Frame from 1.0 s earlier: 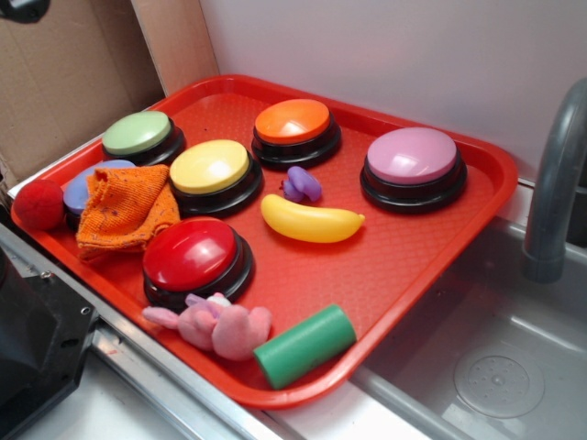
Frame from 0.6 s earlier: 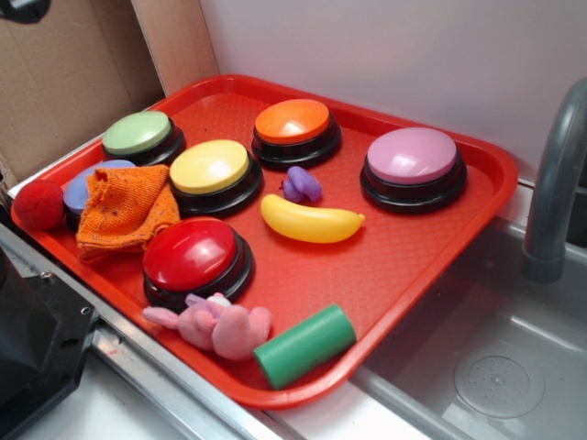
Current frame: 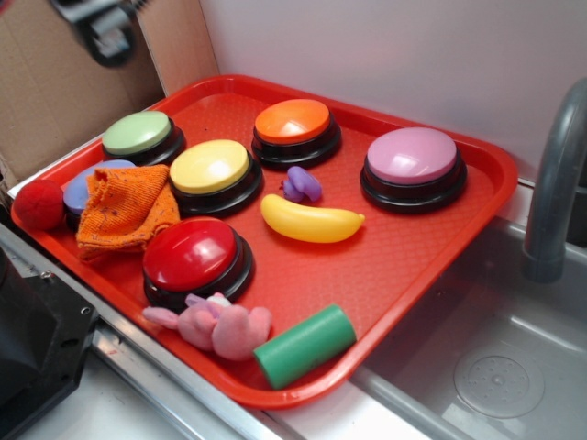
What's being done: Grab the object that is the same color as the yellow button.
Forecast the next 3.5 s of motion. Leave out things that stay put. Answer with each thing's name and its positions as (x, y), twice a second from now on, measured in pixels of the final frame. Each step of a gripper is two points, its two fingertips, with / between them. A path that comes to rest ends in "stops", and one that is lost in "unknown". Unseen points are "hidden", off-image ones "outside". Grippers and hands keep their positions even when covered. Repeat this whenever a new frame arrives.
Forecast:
yellow toy banana: (311, 222) (311, 222) (311, 222) (311, 223) (310, 225) (275, 180) (217, 104) (171, 43)
robot's right gripper: (85, 10)/(117, 40) (209, 64)/(223, 116) (290, 131)/(282, 187) (313, 170)/(302, 224) (325, 204)/(311, 258) (320, 219)/(309, 253) (279, 139)/(282, 169) (166, 3)/(195, 20)

